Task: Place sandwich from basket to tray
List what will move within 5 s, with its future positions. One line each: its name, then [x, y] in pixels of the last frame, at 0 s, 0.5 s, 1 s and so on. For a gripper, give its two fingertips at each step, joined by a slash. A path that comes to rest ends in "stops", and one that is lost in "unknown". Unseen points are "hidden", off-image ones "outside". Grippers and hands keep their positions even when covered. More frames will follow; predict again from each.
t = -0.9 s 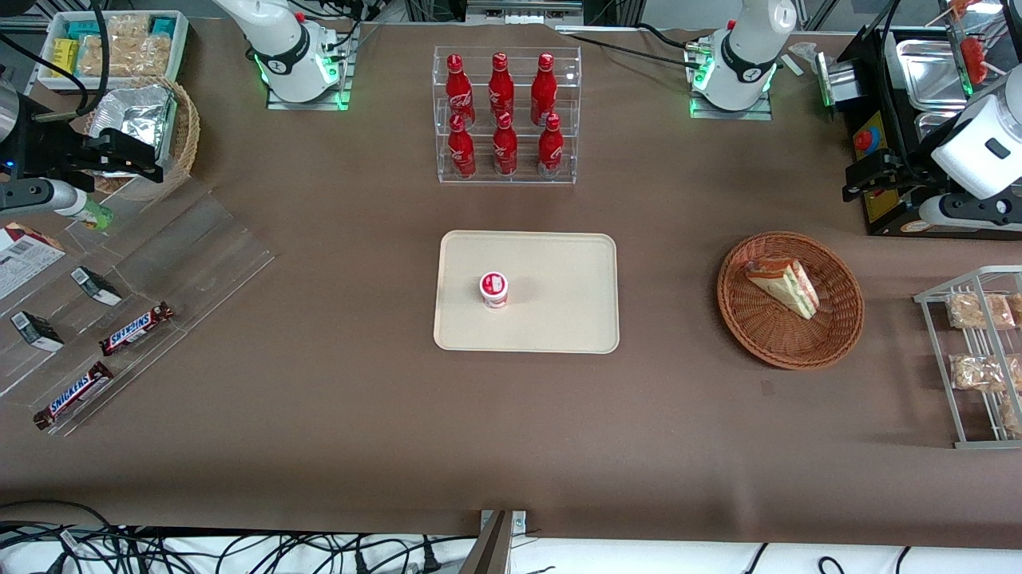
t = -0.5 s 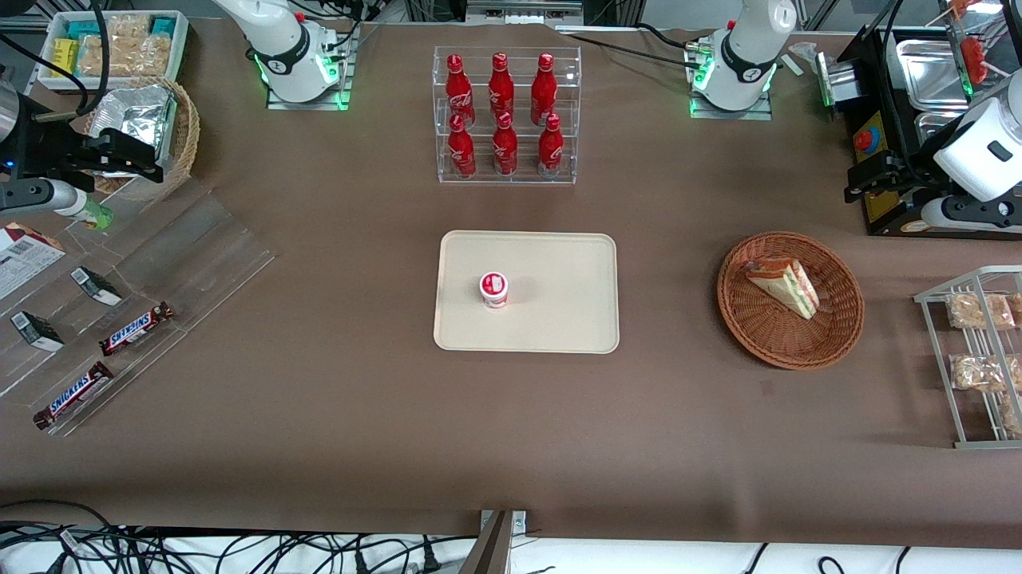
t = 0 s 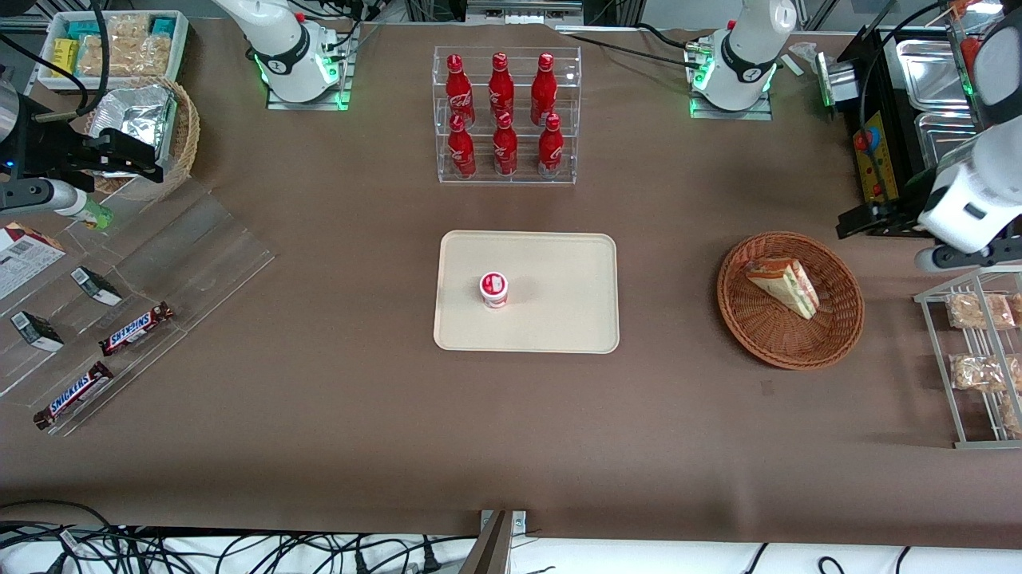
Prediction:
wrapped triangular sandwich: [786, 287] [786, 287] [786, 287] [786, 287] [786, 287] [791, 286] [807, 284] [751, 276] [692, 267] [632, 259] [612, 269]
gripper: [840, 233]/[896, 225] [813, 264]/[855, 238] [793, 277]/[824, 249] [783, 282]/[810, 255] [774, 290]/[798, 263] [777, 287]/[790, 273] [796, 279]/[805, 272] [796, 271]/[806, 267] [706, 244]/[717, 246] [629, 231]/[640, 233] [586, 260]/[595, 261]

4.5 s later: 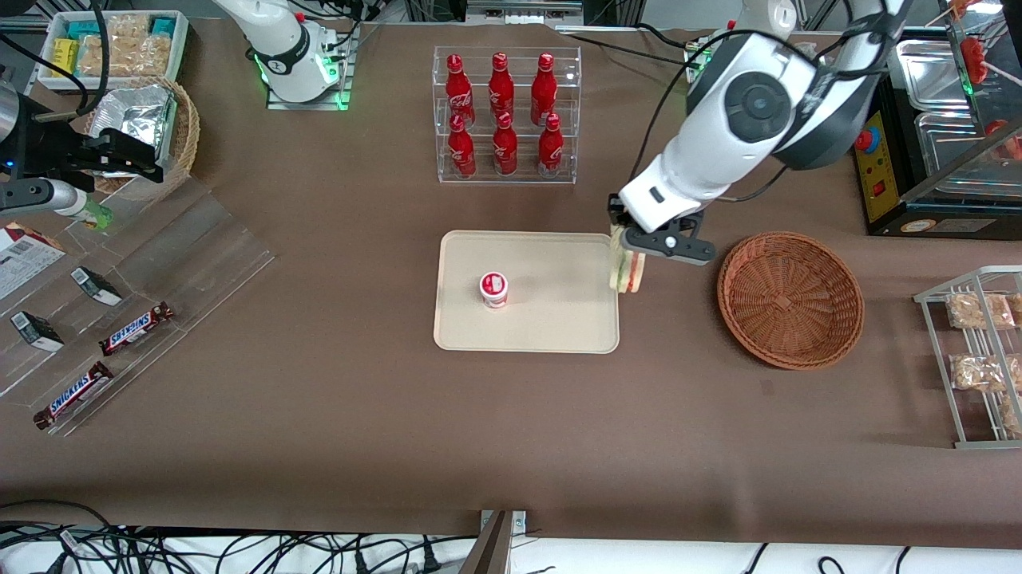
wrapped triangular sandwich: [628, 258] [611, 270] [595, 281] [578, 293] stops
gripper: [625, 232]/[635, 234] [584, 261]/[594, 262] [573, 276]/[582, 276] [573, 280]/[581, 281] [569, 281]/[585, 282] [564, 285]/[608, 284] [608, 292]/[659, 286] [715, 283]/[772, 276] [788, 263]/[848, 262] [851, 234]/[915, 235] unknown

